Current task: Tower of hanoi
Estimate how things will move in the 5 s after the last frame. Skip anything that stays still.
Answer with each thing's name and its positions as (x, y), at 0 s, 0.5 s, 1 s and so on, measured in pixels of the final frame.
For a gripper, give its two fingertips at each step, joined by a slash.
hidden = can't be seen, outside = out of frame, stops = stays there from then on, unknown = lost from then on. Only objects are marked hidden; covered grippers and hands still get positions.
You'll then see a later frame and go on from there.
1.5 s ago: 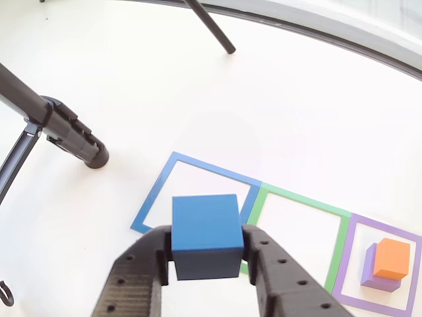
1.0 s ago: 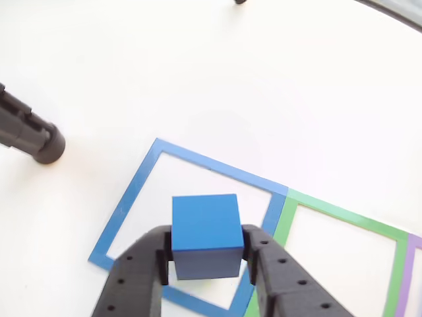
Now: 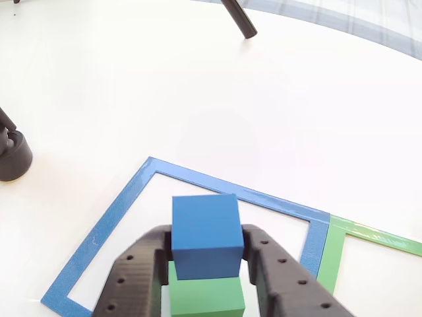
small blue cube: (207, 236) (204, 238) (201, 239) (194, 241) (144, 316) (105, 301) (66, 248) (24, 246) (0, 271) hidden hidden
orange block: hidden hidden hidden hidden hidden (389, 300) (281, 215) (216, 177) (171, 187) (139, 214) (130, 233)
green block: (206, 292) (205, 283) (205, 275) (201, 269) (152, 316) (117, 307) (75, 255) (34, 251) (6, 273) hidden hidden
black robot gripper: (166, 229)/(246, 228) (156, 229)/(245, 228) (146, 229)/(245, 228) (117, 229)/(245, 228) (113, 231)/(245, 228) (203, 231)/(245, 228) (206, 231)/(245, 228) (207, 231)/(245, 228) (163, 235)/(245, 228) (56, 243)/(245, 228) (8, 250)/(245, 228)

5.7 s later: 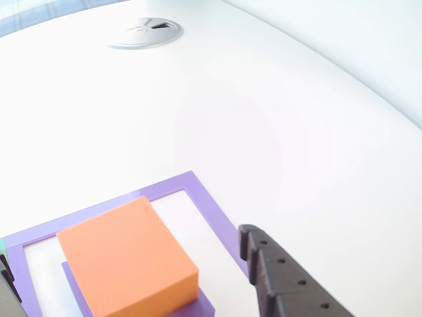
orange block: (128, 264) (158, 254) (168, 242) (175, 232) (181, 226) (181, 227) (181, 230) (181, 233) stops
green block: hidden hidden hidden hidden hidden hidden hidden hidden (79, 238) (43, 254) (7, 270)
black robot gripper: (0, 254)/(245, 228) (0, 254)/(245, 228) (52, 242)/(245, 228) (106, 230)/(246, 228) (113, 229)/(247, 228) stops

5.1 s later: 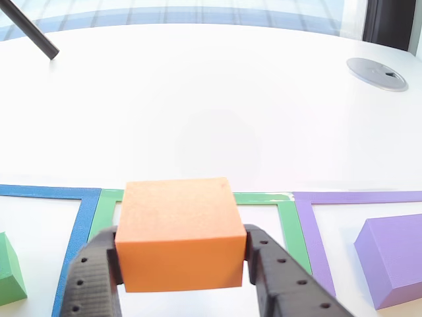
small blue cube: hidden hidden hidden hidden hidden (54, 280) (98, 205) (148, 148) (159, 169) (131, 239) (143, 277)
orange block: (181, 235) (181, 235) (181, 231) (176, 259) (171, 295) (195, 297) (226, 222) (257, 175) (282, 204) (297, 278) (331, 312)
green block: (0, 273) hidden hidden hidden (0, 293) (41, 293) (107, 213) (154, 157) (165, 179) (140, 250) (152, 293)
black robot gripper: (114, 229)/(247, 228) (114, 229)/(247, 228) (114, 229)/(247, 228) (108, 230)/(246, 228) (100, 230)/(245, 228) (197, 230)/(245, 228) (207, 231)/(245, 228) (207, 231)/(245, 228) (180, 231)/(245, 228) (113, 231)/(245, 228) (90, 232)/(245, 228)

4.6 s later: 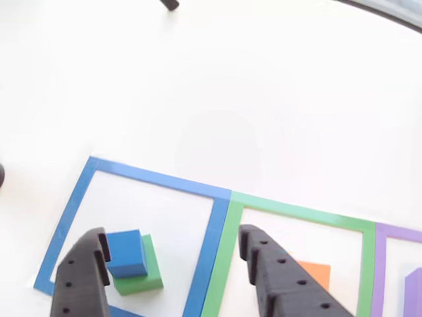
small blue cube: (126, 254) (148, 283) (142, 263) (162, 258) (179, 254) (189, 253) (198, 256) (207, 259) stops
orange block: (300, 293) (339, 316) (353, 316) (388, 316) (414, 316) (421, 316) (421, 316) (421, 316) hidden hidden (227, 208)
green block: (135, 265) (156, 300) (153, 289) (172, 287) (187, 285) (195, 284) (203, 286) (210, 288) (198, 304) (179, 302) (133, 227)
black robot gripper: (100, 230)/(245, 228) (88, 232)/(245, 228) (82, 232)/(245, 228) (79, 232)/(245, 228) (80, 232)/(245, 228) (98, 231)/(245, 228) (133, 230)/(245, 228) (167, 228)/(245, 228) stops

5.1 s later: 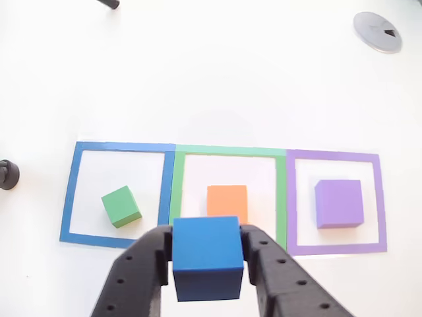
small blue cube: (208, 258) (208, 258) (208, 258) (208, 258) (208, 258) (208, 258) (208, 258) (207, 256) (238, 224) (274, 186) (325, 162)
orange block: (227, 208) (160, 238) (87, 276) (33, 304) hidden hidden hidden hidden hidden (140, 209) (210, 164)
green block: (121, 207) hidden hidden hidden hidden hidden hidden hidden hidden (29, 228) (106, 163)
black robot gripper: (167, 228)/(245, 228) (167, 228)/(245, 228) (167, 228)/(245, 228) (167, 228)/(245, 228) (167, 228)/(245, 228) (167, 228)/(245, 228) (167, 228)/(245, 228) (133, 228)/(245, 228) (161, 230)/(245, 228) (199, 231)/(245, 228) (207, 231)/(245, 228)

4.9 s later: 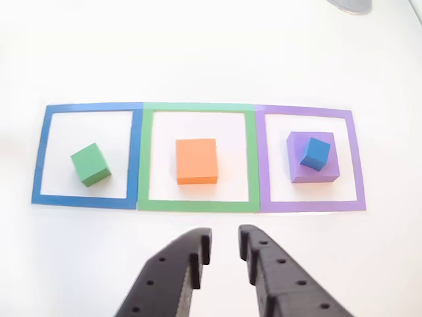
small blue cube: (315, 154) (354, 183) (402, 222) hidden hidden hidden hidden hidden hidden hidden hidden
orange block: (196, 161) (246, 172) (282, 200) (323, 261) (351, 301) (376, 297) (399, 304) (421, 310) (421, 306) (403, 293) (357, 267)
green block: (91, 164) (146, 159) (157, 175) (157, 230) (149, 267) (143, 258) (156, 259) (169, 260) (177, 253) (184, 248) (188, 248)
black robot gripper: (207, 231)/(245, 228) (207, 231)/(245, 228) (129, 231)/(245, 228) (61, 236)/(245, 228) (39, 240)/(245, 228) (39, 240)/(245, 228) (39, 240)/(245, 228) (39, 240)/(245, 228) (94, 233)/(245, 228) (128, 228)/(245, 228) (133, 228)/(245, 228)

